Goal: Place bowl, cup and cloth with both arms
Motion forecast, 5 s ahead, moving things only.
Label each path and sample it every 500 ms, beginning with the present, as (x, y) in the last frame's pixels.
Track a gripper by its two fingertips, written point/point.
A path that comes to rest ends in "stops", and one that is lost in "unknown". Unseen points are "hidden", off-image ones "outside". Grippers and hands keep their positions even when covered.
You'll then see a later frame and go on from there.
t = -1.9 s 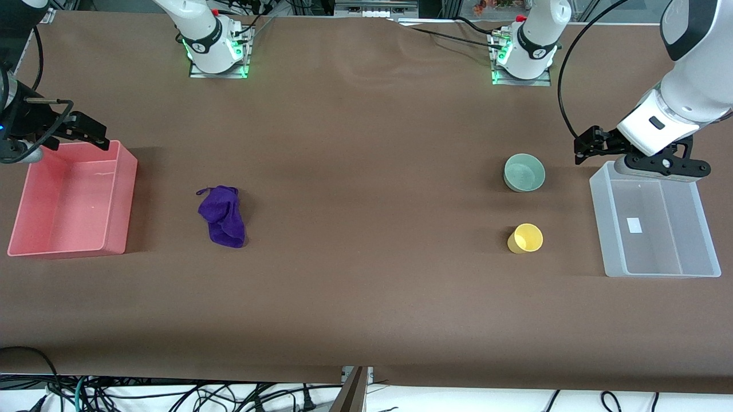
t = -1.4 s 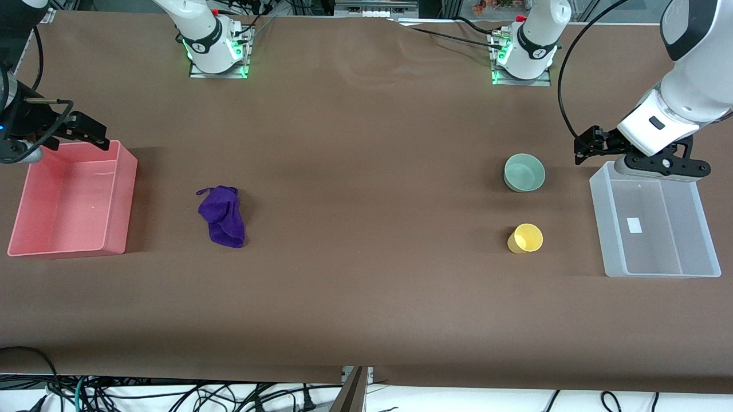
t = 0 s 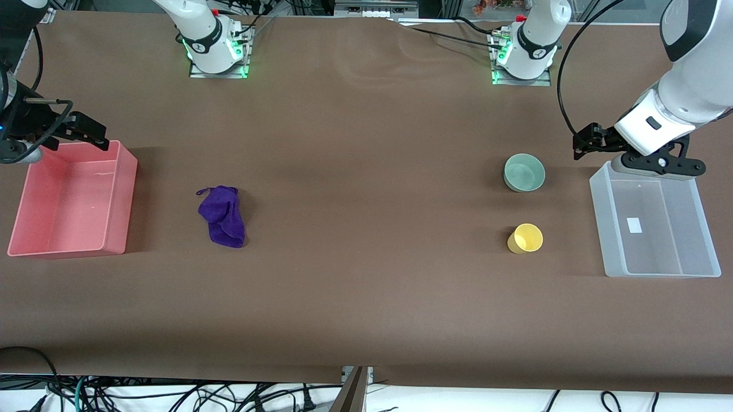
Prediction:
green bowl: (525, 173) (525, 173) (525, 173) (524, 173) (524, 173) (528, 173) (548, 173) (606, 177) (643, 188) (638, 203) (638, 205)
purple cloth: (222, 215) (222, 215) (222, 215) (222, 215) (222, 215) (223, 215) (225, 217) (211, 210) (148, 190) (65, 168) (68, 174)
robot's left gripper: (576, 154)/(620, 160) (573, 151)/(614, 158) (545, 167)/(579, 178) (529, 164)/(555, 182) (521, 174)/(539, 190) (528, 183)/(531, 186) (549, 186)/(550, 187) (635, 194)/(636, 195) (666, 206)/(667, 207) (655, 214)/(657, 216) (660, 212)/(681, 232)
robot's right gripper: (59, 146)/(105, 146) (58, 146)/(104, 146) (58, 146)/(104, 146) (75, 150)/(119, 150) (152, 189)/(187, 186) (192, 204)/(223, 201) (219, 214)/(246, 210) (218, 212)/(223, 211) (129, 182)/(131, 181) (41, 162)/(44, 161) (53, 173)/(56, 172)

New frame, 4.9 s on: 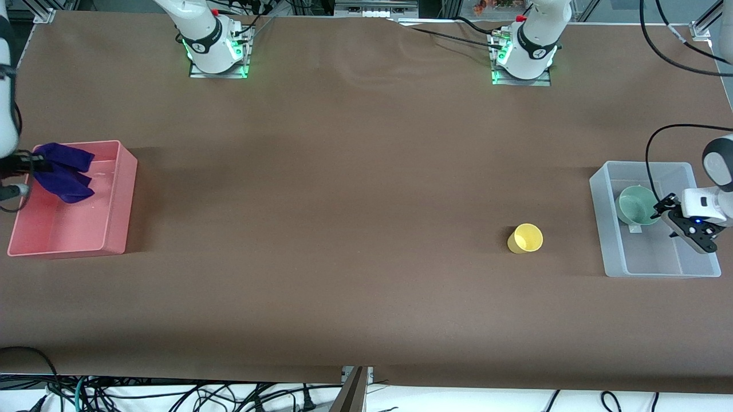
yellow cup: (526, 238) (526, 238) (526, 238) (525, 238) (549, 226) (594, 205) (639, 183) (645, 183) (640, 189) (638, 194) (639, 198)
purple cloth: (63, 172) (88, 183) stops
robot's left gripper: (659, 213)/(676, 229) (621, 213)/(653, 235) (543, 231)/(574, 245) (530, 238)/(551, 247) (536, 242)/(537, 242) (566, 221)/(567, 221) (654, 186)/(655, 187) (661, 185)/(662, 186) (653, 190)/(654, 191) (660, 200)/(661, 201) (654, 194)/(671, 207)
robot's right gripper: (47, 168)/(49, 168) (78, 180)/(83, 178) (38, 176)/(66, 167) (57, 166)/(94, 160) (82, 146)/(124, 143) (83, 144)/(127, 144) (66, 149)/(111, 149) (57, 149)/(104, 149) stops

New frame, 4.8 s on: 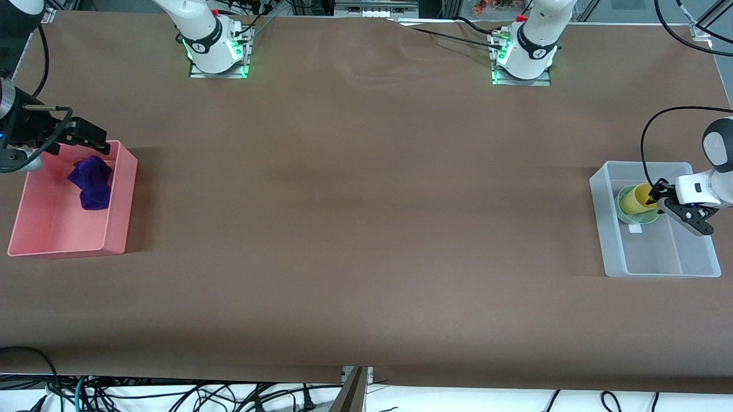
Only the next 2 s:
robot's left gripper: (654, 197)/(664, 205) (651, 181)/(682, 203) (621, 155)/(661, 173) (585, 146)/(628, 157) (583, 149)/(626, 153)

